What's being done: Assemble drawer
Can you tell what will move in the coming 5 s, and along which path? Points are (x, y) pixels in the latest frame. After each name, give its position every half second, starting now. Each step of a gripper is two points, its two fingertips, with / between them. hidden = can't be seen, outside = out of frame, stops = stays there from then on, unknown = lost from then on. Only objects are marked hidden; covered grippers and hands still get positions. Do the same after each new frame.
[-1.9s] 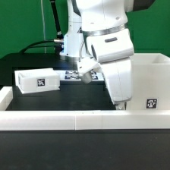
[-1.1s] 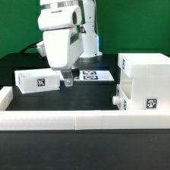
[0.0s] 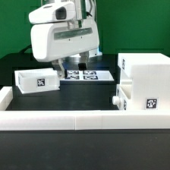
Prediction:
white drawer with knob: (38, 80) (38, 80) (38, 80) (38, 80) (38, 80) (38, 80) (38, 80) (41, 81) (49, 75) (59, 70) (61, 71)
gripper: (64, 77)/(80, 71) (52, 64)/(75, 61) (50, 67)/(72, 63) (46, 70)/(66, 66) (44, 73)/(65, 70) (41, 82)/(62, 79) (48, 82)/(57, 80) (53, 81)/(54, 81) (60, 79)/(62, 78) (69, 68)/(70, 68) (68, 70)/(69, 69)

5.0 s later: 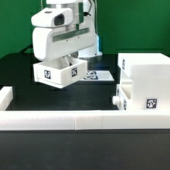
white drawer with knob: (61, 71) (69, 76) (73, 79) (78, 81) (88, 82) (96, 83) (97, 83) (100, 82) (103, 82) (106, 82) (110, 82)
gripper: (68, 70)/(69, 69) (66, 73)/(67, 73) (66, 76)/(66, 75) (73, 78)/(73, 77) (75, 79)/(75, 78) (87, 79)/(87, 79) (89, 80)/(89, 79) (90, 80)/(90, 79) (91, 80)/(91, 79) (95, 80)/(95, 80) (96, 80)/(96, 80)

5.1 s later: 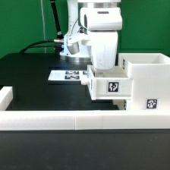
white drawer with knob: (110, 82) (114, 83) (117, 83) (118, 83) (118, 83) (118, 83) (118, 83) (118, 83) (120, 83) (124, 83) (142, 83)
gripper: (97, 80)/(97, 80) (101, 81)/(101, 80) (105, 81)/(105, 80) (107, 79)/(104, 72) (101, 71)/(98, 64) (89, 64)/(87, 58) (81, 75)/(79, 68) (78, 90)/(77, 80) (94, 94)/(92, 83) (98, 95)/(96, 84) (116, 95)/(110, 84)

